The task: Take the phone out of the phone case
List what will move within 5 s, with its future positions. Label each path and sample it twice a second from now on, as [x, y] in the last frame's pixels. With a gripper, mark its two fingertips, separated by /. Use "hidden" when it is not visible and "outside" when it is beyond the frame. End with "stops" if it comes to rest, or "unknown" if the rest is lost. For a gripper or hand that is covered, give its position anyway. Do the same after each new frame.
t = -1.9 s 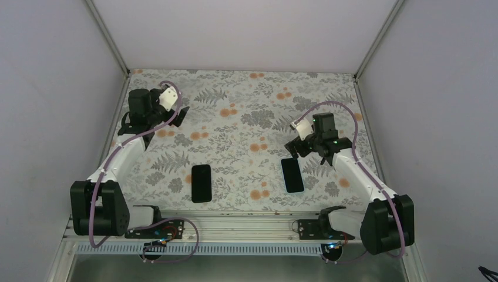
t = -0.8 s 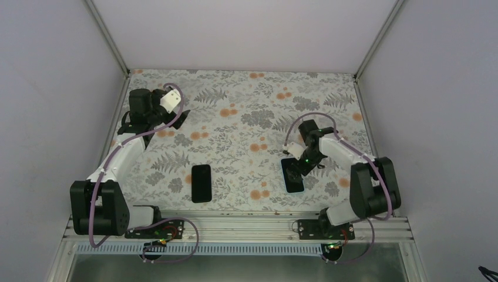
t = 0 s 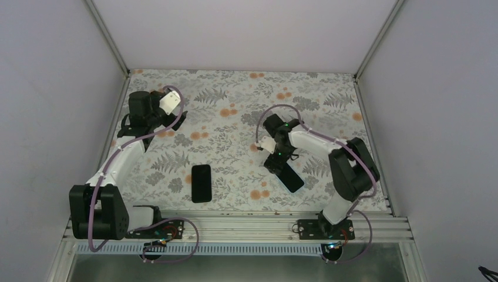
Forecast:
phone in light blue case: [287, 177] [287, 177] [287, 177] [287, 172] [279, 149] [272, 134] [267, 126] [260, 119] [257, 112] stops
robot's left gripper: [167, 95]/[186, 112] [169, 93]/[188, 110] [169, 93]/[188, 110] [170, 91]/[189, 108] [203, 84]/[218, 100] [227, 98]/[237, 108] [242, 99]/[248, 106] [249, 104]/[253, 109] [253, 102]/[254, 105] [251, 107]/[252, 110] [251, 104]/[251, 104]
robot's right gripper: [272, 172]/[284, 154] [281, 186]/[295, 169] [283, 185]/[297, 169] [286, 181]/[296, 169] [279, 161]/[290, 147] [271, 139]/[283, 126] [265, 132]/[277, 118] [259, 125]/[270, 110] [255, 122]/[266, 107] stops

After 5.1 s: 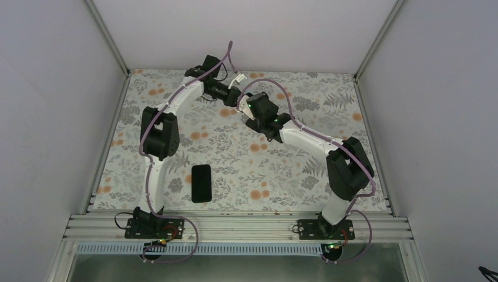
phone in light blue case: [255, 111] [254, 97] [250, 112] [249, 110] [250, 112] [251, 114] [251, 114] [251, 114] [250, 115] [247, 118] [241, 122]
robot's left gripper: [250, 104]/[250, 104] [247, 91]/[247, 93] [243, 106]/[243, 107] [243, 103]/[243, 104] [243, 105]/[243, 106] [244, 107]/[243, 108] [244, 107]/[244, 108] [245, 107]/[244, 109] [244, 109]/[244, 110] [241, 112]/[240, 114] [237, 117]/[236, 119]
robot's right gripper: [255, 118]/[266, 103] [264, 112]/[280, 93] [272, 117]/[276, 109] [270, 118]/[271, 115] [270, 122]/[271, 115] [272, 121]/[273, 115] [271, 124]/[271, 120] [270, 121]/[270, 120] [270, 122]/[270, 121] [267, 126]/[267, 125] [265, 130]/[265, 127]

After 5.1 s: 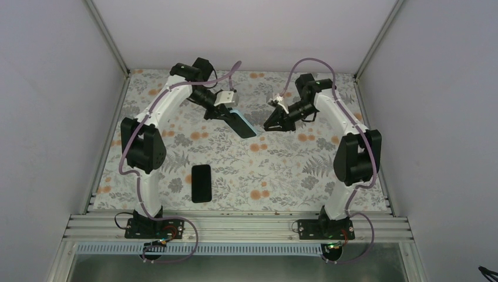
phone in light blue case: [239, 123] [238, 122] [240, 124] [240, 124] [240, 124] [240, 125] [242, 127] [244, 129] [247, 134] [248, 138] [250, 135]
robot's left gripper: [235, 118]/[234, 120] [234, 117]/[234, 120] [237, 118]/[236, 120] [237, 118]/[236, 120] [236, 119]/[236, 121] [236, 119]/[235, 121] [237, 121]/[237, 123] [240, 124]/[239, 126] [243, 128]/[242, 130] [244, 133]/[242, 135] [247, 134]/[246, 137]
robot's right gripper: [265, 130]/[265, 126] [261, 137]/[261, 127] [259, 133]/[261, 123] [257, 136]/[258, 127] [256, 135]/[256, 132] [256, 135]/[256, 132] [258, 136]/[258, 134] [261, 140]/[261, 138] [263, 144]/[263, 141] [264, 149]/[263, 147] [267, 148]/[267, 146]

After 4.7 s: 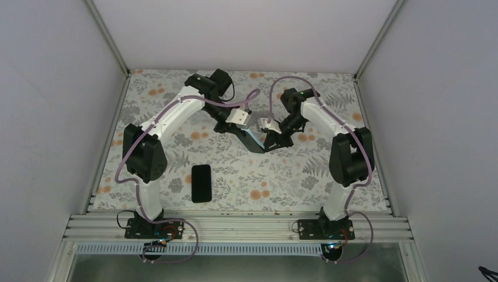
phone in light blue case: [249, 139] [251, 131] [250, 128] [256, 144] [254, 138] [254, 134] [254, 133] [252, 132] [251, 129] [250, 127] [249, 123]
robot's left gripper: [246, 135]/[244, 137] [248, 127]/[247, 129] [247, 127]/[246, 129] [256, 142]/[254, 145] [249, 131]/[248, 133] [249, 128]/[248, 130] [249, 127]/[248, 130] [248, 127]/[247, 129] [248, 124]/[247, 126] [247, 123]/[246, 125] [247, 120]/[246, 122]
robot's right gripper: [266, 150]/[265, 148] [266, 140]/[266, 138] [266, 137]/[266, 135] [254, 113]/[254, 112] [272, 128]/[274, 120] [273, 148]/[274, 140] [271, 145]/[271, 139] [269, 143]/[269, 140] [267, 138]/[269, 133] [264, 136]/[267, 130] [265, 130]/[268, 124]

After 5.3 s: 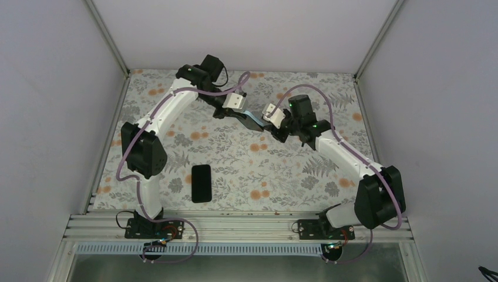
phone in light blue case: [248, 120] [246, 115] [246, 112] [251, 105] [251, 102] [253, 98] [257, 90] [264, 83] [266, 79] stops
robot's left gripper: [247, 117]/[246, 120] [246, 114]/[245, 116] [241, 106]/[241, 109] [247, 97]/[246, 99] [250, 84]/[249, 97] [236, 69]/[240, 94] [227, 65]/[237, 92] [254, 83]/[265, 107] [263, 86]/[275, 109] [260, 79]/[274, 102] [260, 78]/[274, 100]
robot's right gripper: [265, 126]/[268, 120] [260, 122]/[264, 115] [255, 117]/[256, 113] [260, 111]/[260, 109] [260, 113]/[261, 111] [260, 109]/[261, 108] [266, 100]/[267, 99] [269, 96]/[271, 96] [271, 90]/[272, 90] stops

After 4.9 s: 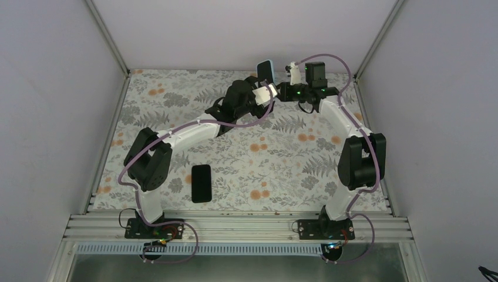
phone in light blue case: [266, 79] [266, 78] [266, 77] [267, 76] [267, 75] [269, 74] [270, 71] [269, 69] [271, 67] [274, 66] [276, 65]
robot's left gripper: [260, 80]/[274, 102] [259, 79]/[273, 100] [259, 78]/[273, 99] [261, 76]/[275, 98] [260, 74]/[274, 96] [260, 71]/[274, 93] [261, 69]/[274, 89] [259, 70]/[271, 87] [259, 69]/[270, 84] stops
robot's right gripper: [272, 91]/[273, 91] [272, 90]/[273, 90] [272, 89]/[273, 89] [272, 89]/[273, 89] [272, 88]/[273, 88] [272, 87]/[274, 87] [273, 84]/[274, 84] [272, 84]/[273, 84] [273, 81]/[274, 81] stops

